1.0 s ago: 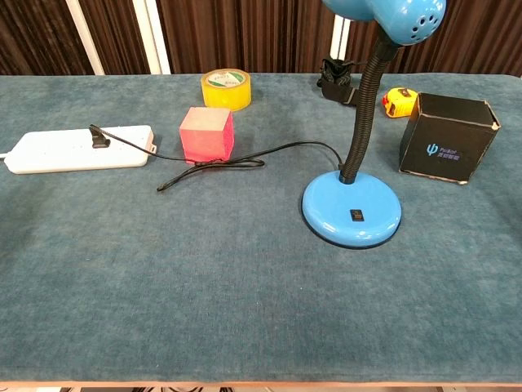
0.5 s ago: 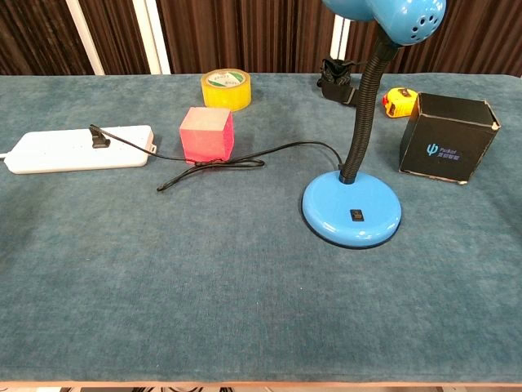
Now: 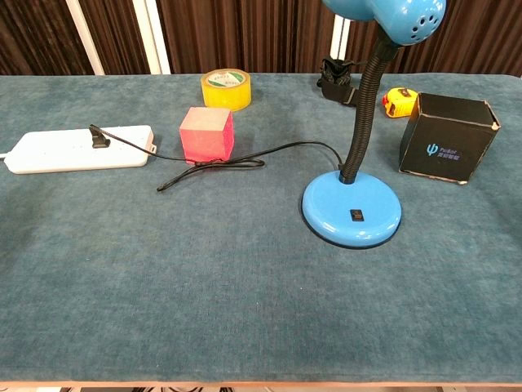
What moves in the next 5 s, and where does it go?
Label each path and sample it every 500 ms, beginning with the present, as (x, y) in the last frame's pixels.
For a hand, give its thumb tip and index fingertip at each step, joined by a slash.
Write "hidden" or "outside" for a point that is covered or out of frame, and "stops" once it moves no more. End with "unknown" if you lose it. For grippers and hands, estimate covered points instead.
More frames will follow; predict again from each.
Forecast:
five-fingered robot hand: outside outside (497, 204)/(441, 166) (437, 224)/(387, 190) (418, 235)/(371, 203) (404, 244)/(357, 214) (402, 246)/(355, 216) (404, 249)/(357, 217) (406, 252)/(358, 219) (428, 229)/(389, 162) outside

